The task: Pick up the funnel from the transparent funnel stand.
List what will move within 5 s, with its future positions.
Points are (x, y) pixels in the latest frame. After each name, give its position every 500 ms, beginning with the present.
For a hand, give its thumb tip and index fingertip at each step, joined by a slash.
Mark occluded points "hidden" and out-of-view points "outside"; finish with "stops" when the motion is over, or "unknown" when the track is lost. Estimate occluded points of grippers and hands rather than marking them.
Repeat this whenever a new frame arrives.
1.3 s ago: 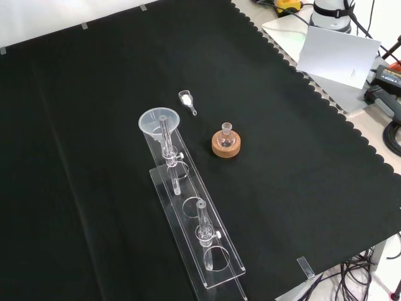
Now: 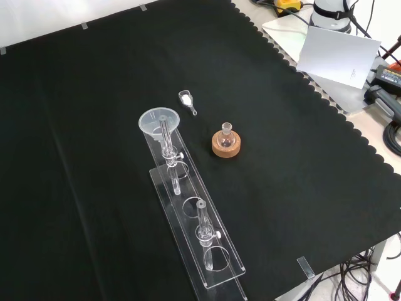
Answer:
white five-fingered robot hand: outside (208, 23)/(133, 14) (207, 31)/(133, 24) (204, 46)/(132, 43) (198, 62)/(126, 62) (195, 83)/(123, 86) (195, 103)/(121, 110) (197, 115)/(125, 124) (201, 123)/(131, 134) (202, 127)/(133, 138) (198, 127)/(127, 138)

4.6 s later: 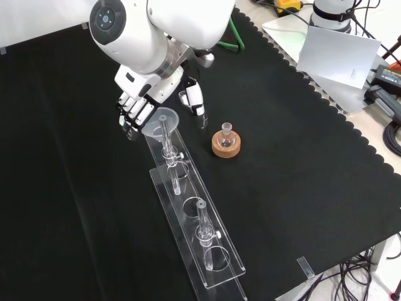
translucent plastic funnel: (160, 128) (160, 128) (160, 128) (160, 128) (160, 128) (161, 128) (163, 127) (165, 126) (164, 119) (162, 108) (163, 93)
white five-fingered robot hand: (202, 128)/(133, 139) (197, 127)/(126, 138) (189, 124)/(119, 134) (190, 127)/(121, 138) (192, 130)/(125, 142) (192, 130)/(131, 143) (191, 130)/(134, 142) (190, 129)/(137, 139) (189, 122)/(135, 129) (188, 112)/(132, 117) (189, 97)/(131, 102)

